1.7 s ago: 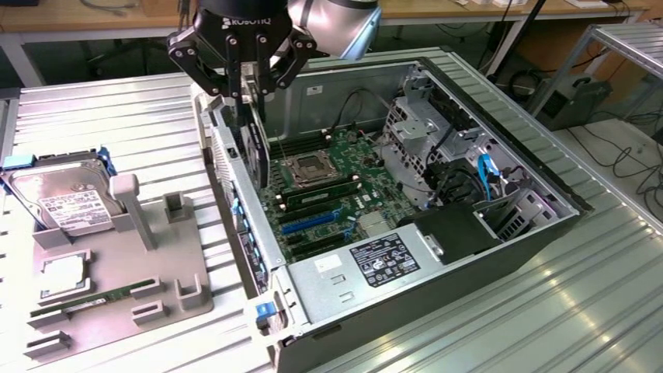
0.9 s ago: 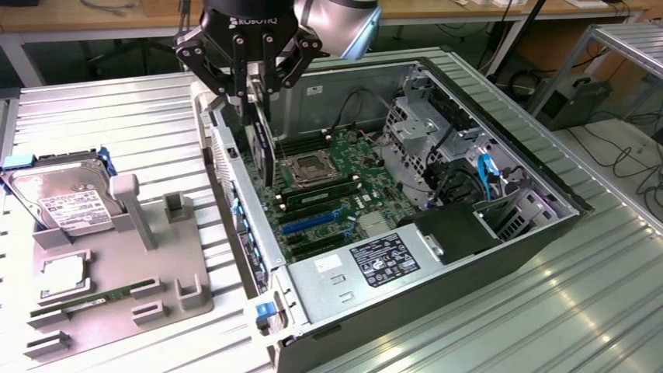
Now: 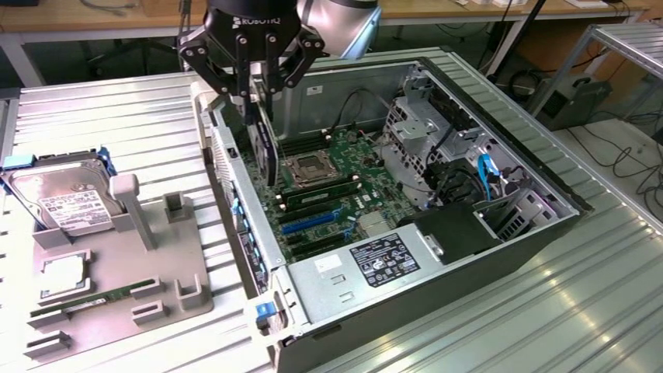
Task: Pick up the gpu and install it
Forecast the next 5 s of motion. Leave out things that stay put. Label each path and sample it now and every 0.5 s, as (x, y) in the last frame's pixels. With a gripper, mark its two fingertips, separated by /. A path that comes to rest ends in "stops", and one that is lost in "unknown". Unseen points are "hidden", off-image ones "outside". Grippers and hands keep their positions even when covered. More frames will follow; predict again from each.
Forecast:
graphics card: (262, 133) (264, 133) (266, 133) (268, 132) (271, 132) (273, 132) (274, 132) (275, 132) (276, 132) (279, 131) (282, 131)
gripper: (265, 117)/(250, 119) (266, 117)/(252, 119) (267, 116)/(253, 118) (269, 116)/(255, 118) (273, 115)/(259, 117) (275, 115)/(261, 117) (275, 115)/(261, 117) (276, 115)/(262, 117) stops

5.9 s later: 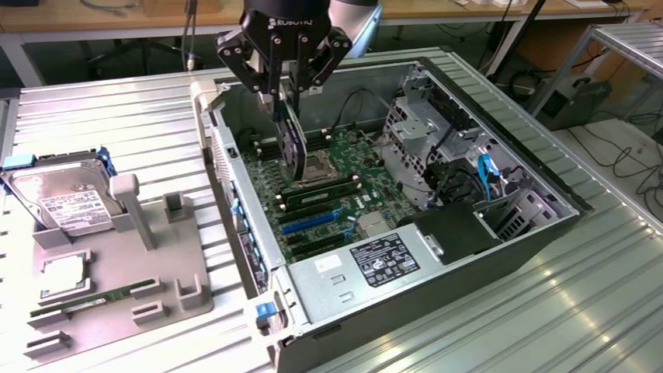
graphics card: (289, 130) (292, 130) (295, 130) (298, 131) (300, 132) (304, 132) (308, 132) (311, 132) (315, 132) (319, 132) (324, 132)
gripper: (290, 114)/(276, 116) (293, 114)/(279, 116) (295, 115)/(281, 117) (298, 116)/(284, 118) (300, 116)/(287, 118) (303, 117)/(290, 119) (307, 118)/(294, 120) (311, 118)/(298, 120) (315, 119)/(302, 121) (318, 120)/(306, 122) (322, 120)/(309, 122)

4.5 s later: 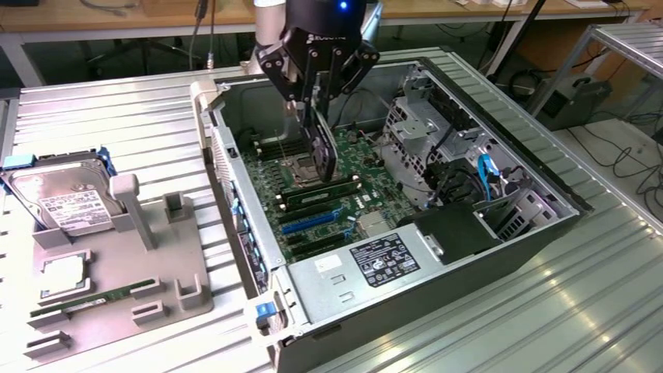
graphics card: (319, 132) (324, 132) (329, 132) (335, 132) (341, 131) (345, 131) (349, 131) (353, 130) (356, 129) stops
gripper: (318, 120)/(306, 122) (322, 120)/(309, 122) (328, 121)/(316, 122) (335, 120)/(323, 122) (341, 120)/(330, 122) (346, 120)/(335, 122) (350, 120)/(339, 121) (354, 119)/(342, 121) (357, 119)/(345, 121) stops

